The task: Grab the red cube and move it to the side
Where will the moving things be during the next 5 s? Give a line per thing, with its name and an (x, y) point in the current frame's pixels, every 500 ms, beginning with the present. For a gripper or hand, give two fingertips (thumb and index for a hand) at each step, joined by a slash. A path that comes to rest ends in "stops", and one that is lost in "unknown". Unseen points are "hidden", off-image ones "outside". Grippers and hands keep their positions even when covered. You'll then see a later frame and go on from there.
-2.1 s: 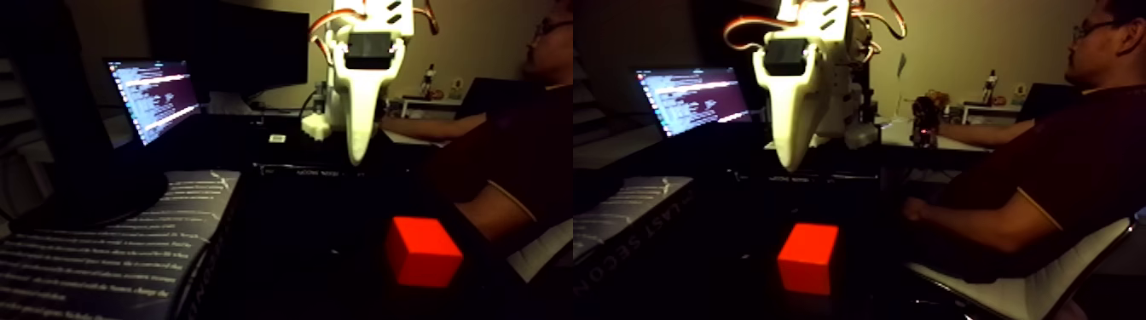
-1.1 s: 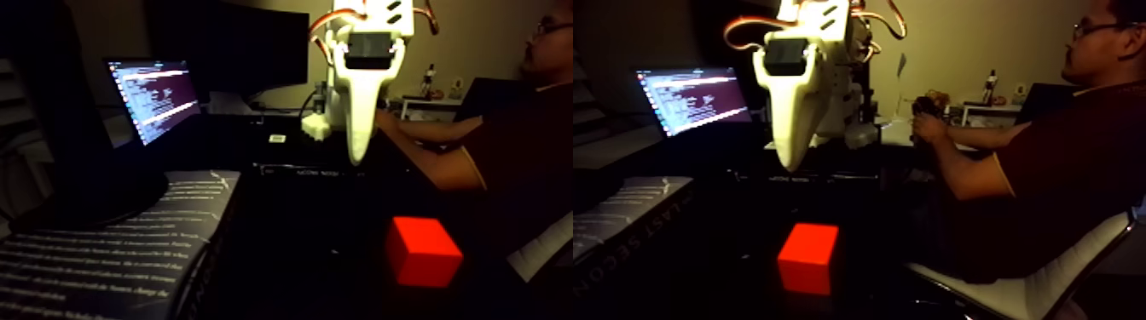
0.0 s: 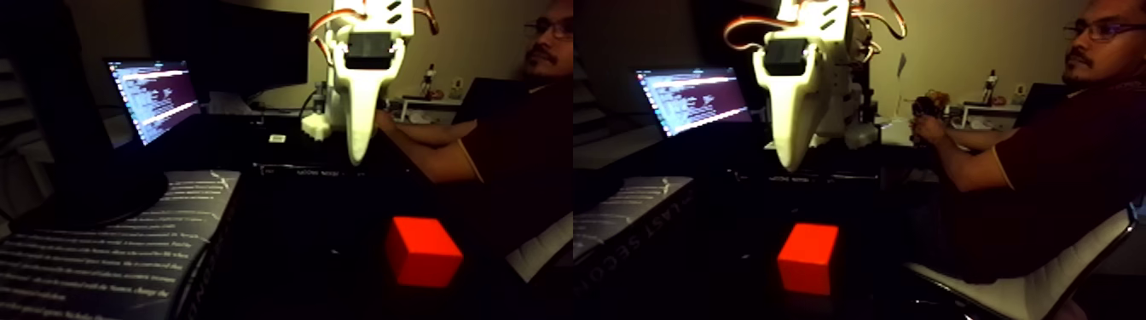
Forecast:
white robot gripper: (356, 164)/(355, 159) (358, 157)/(355, 152) (359, 149)/(355, 145) (361, 142)/(355, 139) (373, 141)/(364, 138) (408, 149)/(395, 145) (425, 169)/(402, 163) (430, 193)/(402, 178) (429, 223)/(395, 194) (413, 236)/(383, 202) (400, 231)/(374, 198)
hand on the left: (920, 118)/(911, 122) (922, 112)/(913, 115) (923, 105)/(914, 109) (924, 99)/(915, 103) (922, 94)/(913, 98) (922, 91)/(913, 95) stops

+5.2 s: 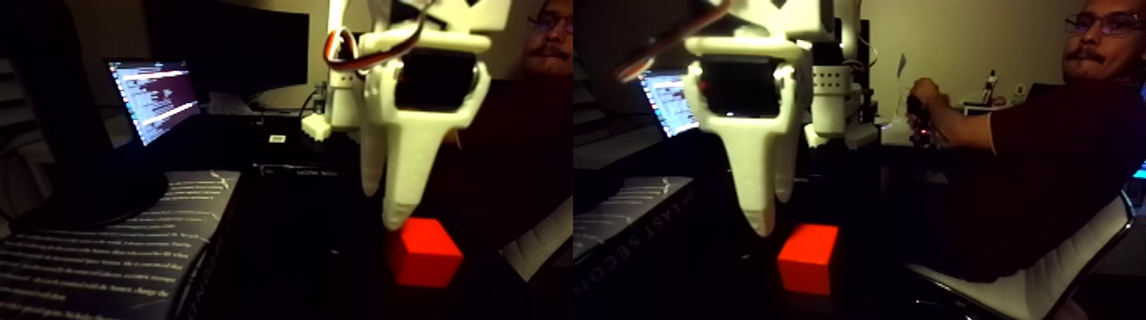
white robot gripper: (394, 229)/(371, 197) (401, 245)/(367, 195) (419, 263)/(360, 193) (404, 273)/(356, 199) (416, 279)/(362, 204) (446, 281)/(375, 207) (483, 289)/(389, 211) (501, 297)/(397, 214) (495, 297)/(396, 215) (483, 302)/(392, 216) (475, 307)/(391, 218)

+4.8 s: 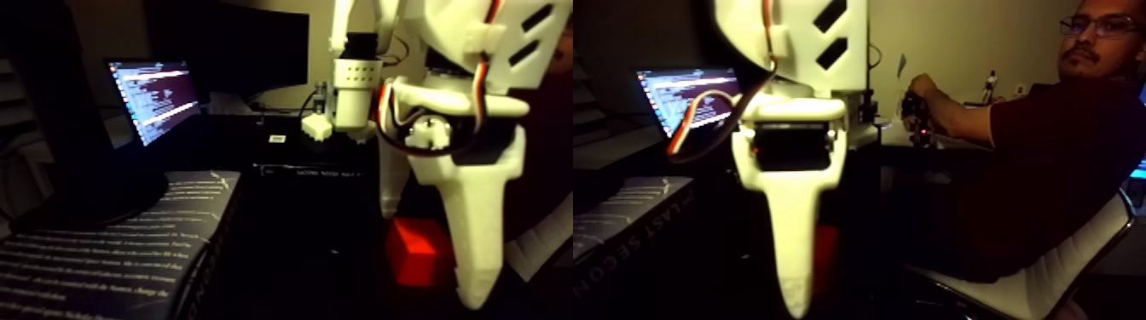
red cube: (424, 250) (424, 250) (424, 250) (424, 250) (424, 250) (424, 250) (423, 248) (418, 240) (428, 221) (441, 200) (369, 168)
white robot gripper: (475, 307)/(389, 218) (476, 306)/(395, 219) (477, 304)/(401, 220) (473, 308)/(403, 224) (476, 318)/(405, 226) (454, 318)/(398, 231) (451, 312)/(399, 232) (423, 272)/(399, 232) (431, 248)/(409, 215) (448, 227)/(421, 193) (366, 190)/(361, 165)

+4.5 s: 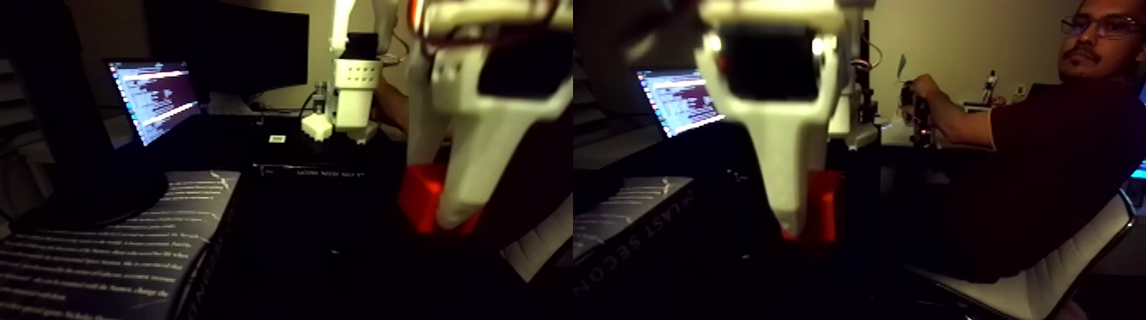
red cube: (441, 200) (369, 168) (297, 136) (201, 131) (189, 158) (191, 171) (189, 177) (186, 183) stops
white robot gripper: (448, 227)/(421, 193) (366, 190)/(361, 165) (285, 154)/(301, 138) (176, 148)/(220, 137) (164, 176)/(203, 160) (167, 188)/(204, 171) (162, 197)/(201, 176) (156, 207)/(199, 182) (155, 212)/(198, 183) (170, 195)/(206, 168) (218, 123)/(240, 111)

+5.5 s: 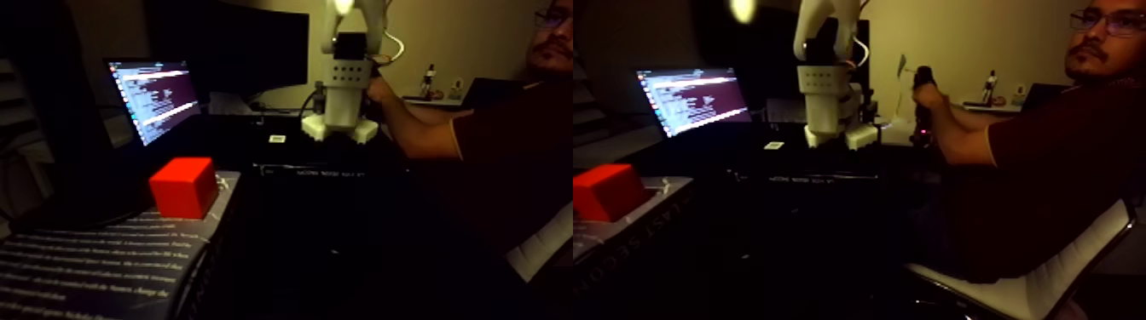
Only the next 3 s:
white robot gripper: (342, 14)/(340, 25) (427, 76)/(377, 86) (448, 108)/(392, 122) (414, 136)/(388, 142) (377, 160)/(373, 156) (367, 159)/(365, 154) (367, 159)/(365, 154)
hand on the left: (924, 86)/(915, 93) (927, 94)/(918, 101) (928, 101)/(919, 107) (928, 110)/(918, 115) (924, 118)/(913, 123) (914, 120)/(903, 125) (897, 120)/(886, 124)

